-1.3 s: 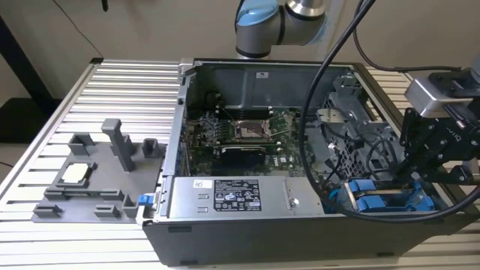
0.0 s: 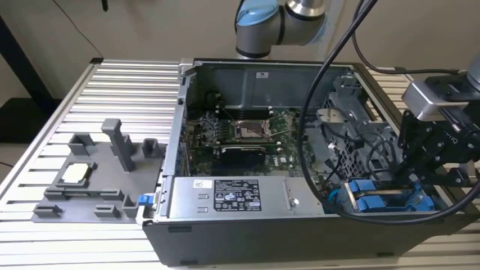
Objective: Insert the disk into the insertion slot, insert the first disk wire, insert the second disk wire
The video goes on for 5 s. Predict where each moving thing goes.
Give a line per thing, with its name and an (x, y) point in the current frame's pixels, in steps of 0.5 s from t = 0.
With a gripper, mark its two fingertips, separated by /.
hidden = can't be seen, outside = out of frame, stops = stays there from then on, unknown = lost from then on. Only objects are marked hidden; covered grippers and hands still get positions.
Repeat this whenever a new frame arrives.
gripper: (398, 175)/(401, 180) (398, 175)/(401, 181) (397, 175)/(401, 181) (397, 173)/(402, 182) (401, 168)/(407, 177) (408, 160)/(414, 169) (409, 159)/(416, 168) (409, 158)/(415, 167) (408, 155)/(415, 164) (403, 148)/(410, 156) (397, 139)/(403, 147)

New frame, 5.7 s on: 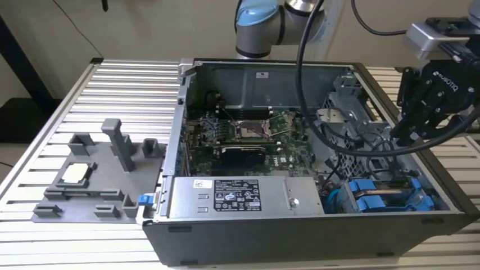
gripper: (396, 135)/(402, 143) (391, 135)/(397, 143) (385, 135)/(390, 143) (378, 135)/(383, 143) (372, 134)/(377, 142) (370, 136)/(376, 144) (369, 137)/(374, 144) (364, 134)/(369, 142) (361, 133)/(366, 140) (356, 133)/(360, 140) (355, 136)/(360, 143)

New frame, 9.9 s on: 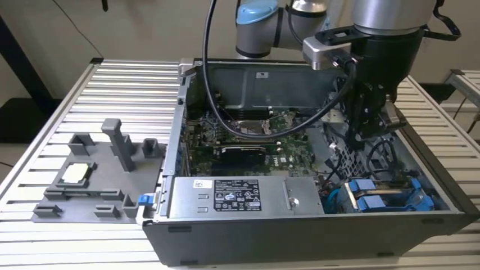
black disk cable with black connector: (342, 137) (344, 139) (347, 142) (349, 145) (351, 147) (354, 149) (357, 151) (360, 153) (364, 154) (366, 156) (367, 156)
gripper: (353, 144)/(355, 147) (357, 151)/(359, 153) (362, 159)/(364, 162) (367, 165)/(370, 168) (365, 162)/(367, 165) (366, 163)/(368, 166) (370, 166)/(372, 170) (377, 169)/(379, 172) (385, 172)/(387, 175) (392, 173)/(394, 177) (391, 172)/(394, 176)

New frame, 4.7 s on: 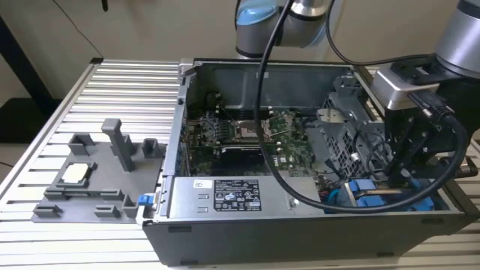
gripper: (393, 174)/(395, 177) (391, 171)/(393, 175) (389, 169)/(391, 173) (388, 169)/(390, 172) (387, 168)/(389, 171) (387, 169)/(389, 172) (386, 170)/(388, 173) (385, 168)/(386, 171) (384, 167)/(386, 170) (384, 168)/(385, 172) (384, 171)/(386, 174)

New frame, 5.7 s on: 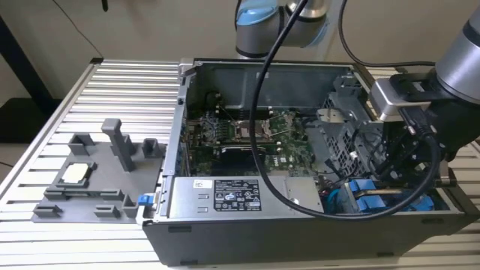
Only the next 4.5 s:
gripper: (384, 172)/(386, 176) (384, 173)/(386, 177) (384, 174)/(386, 177) (384, 175)/(386, 179) (384, 177)/(385, 180) (384, 177)/(385, 180) (384, 176)/(386, 180) (386, 170)/(390, 178) (393, 163)/(397, 171) (398, 156)/(402, 165)

